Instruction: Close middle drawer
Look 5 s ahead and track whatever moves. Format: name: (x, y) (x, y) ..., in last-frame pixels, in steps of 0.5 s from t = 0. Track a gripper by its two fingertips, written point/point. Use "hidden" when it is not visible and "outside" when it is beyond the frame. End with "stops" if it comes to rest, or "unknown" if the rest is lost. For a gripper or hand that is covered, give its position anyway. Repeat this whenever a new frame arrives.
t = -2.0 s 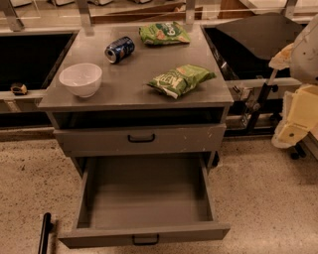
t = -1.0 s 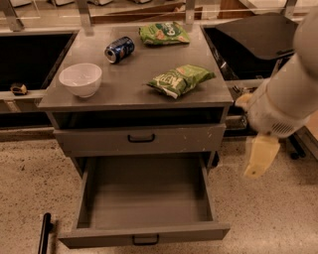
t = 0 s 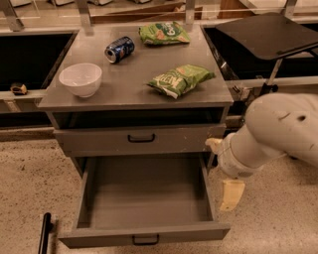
robot gripper: (206, 142)/(225, 210) (190, 172)/(209, 235) (181, 187)/(200, 249) (176, 198)/(193, 252) (174, 216)/(185, 251) (172, 233)/(176, 248) (171, 241)/(173, 249) (167, 242)/(168, 251) (162, 243)/(163, 252) stops

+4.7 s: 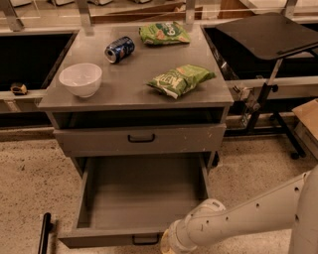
grey drawer with black handle: (145, 199) (145, 198) (145, 195) (145, 190) (145, 186) (145, 186) (145, 185) (145, 184) (145, 181) (145, 173) (145, 171)
robot gripper: (162, 243)/(163, 252) (160, 240)/(166, 252) (157, 238)/(164, 252) (153, 236)/(159, 252) (148, 235)/(155, 252) (158, 228)/(159, 235) (169, 222)/(170, 227) (173, 218)/(176, 230) (172, 209)/(178, 244) (175, 197)/(181, 249) (173, 197)/(180, 250)

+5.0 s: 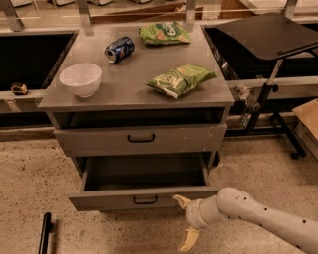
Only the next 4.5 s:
grey drawer with black handle: (145, 171) (145, 171) (145, 170) (145, 168) (145, 168) (145, 168) (145, 160) (145, 153) stops
robot gripper: (173, 197)/(180, 250) (173, 201)/(177, 232) (175, 203)/(177, 217) (176, 203)/(178, 208) (177, 201)/(178, 206) (176, 200)/(177, 210) (178, 189)/(179, 219) (180, 181)/(181, 223) (180, 179)/(181, 217) (181, 175)/(182, 212)

